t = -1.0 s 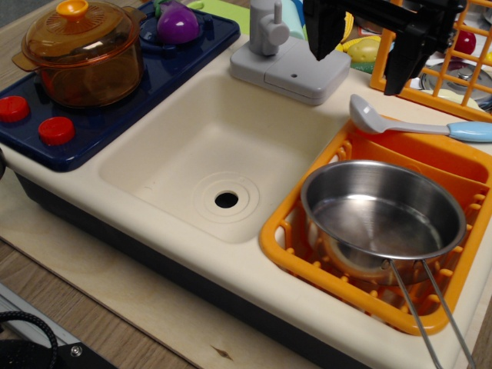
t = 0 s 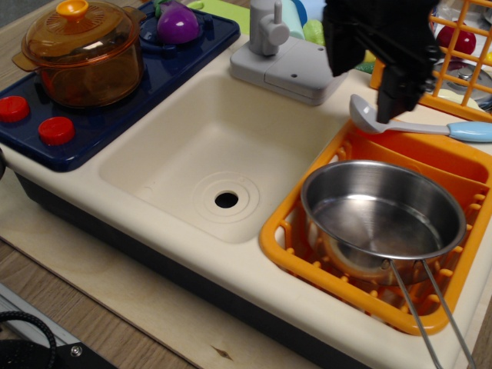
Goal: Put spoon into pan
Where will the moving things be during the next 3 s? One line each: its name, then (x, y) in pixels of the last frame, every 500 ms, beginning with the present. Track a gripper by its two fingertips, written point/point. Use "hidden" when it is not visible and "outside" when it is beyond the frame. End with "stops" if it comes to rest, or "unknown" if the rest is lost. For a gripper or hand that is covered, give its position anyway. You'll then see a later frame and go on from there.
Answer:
gray spoon with blue handle: (421, 126) (421, 125) (434, 128) (434, 123) (440, 83) (426, 134) (411, 184)
black robot gripper: (337, 75)/(383, 122) (331, 92)/(373, 133) (349, 119)/(382, 149) (339, 117)/(361, 135) (334, 85)/(353, 98) (307, 126)/(339, 152) (281, 168)/(326, 207)

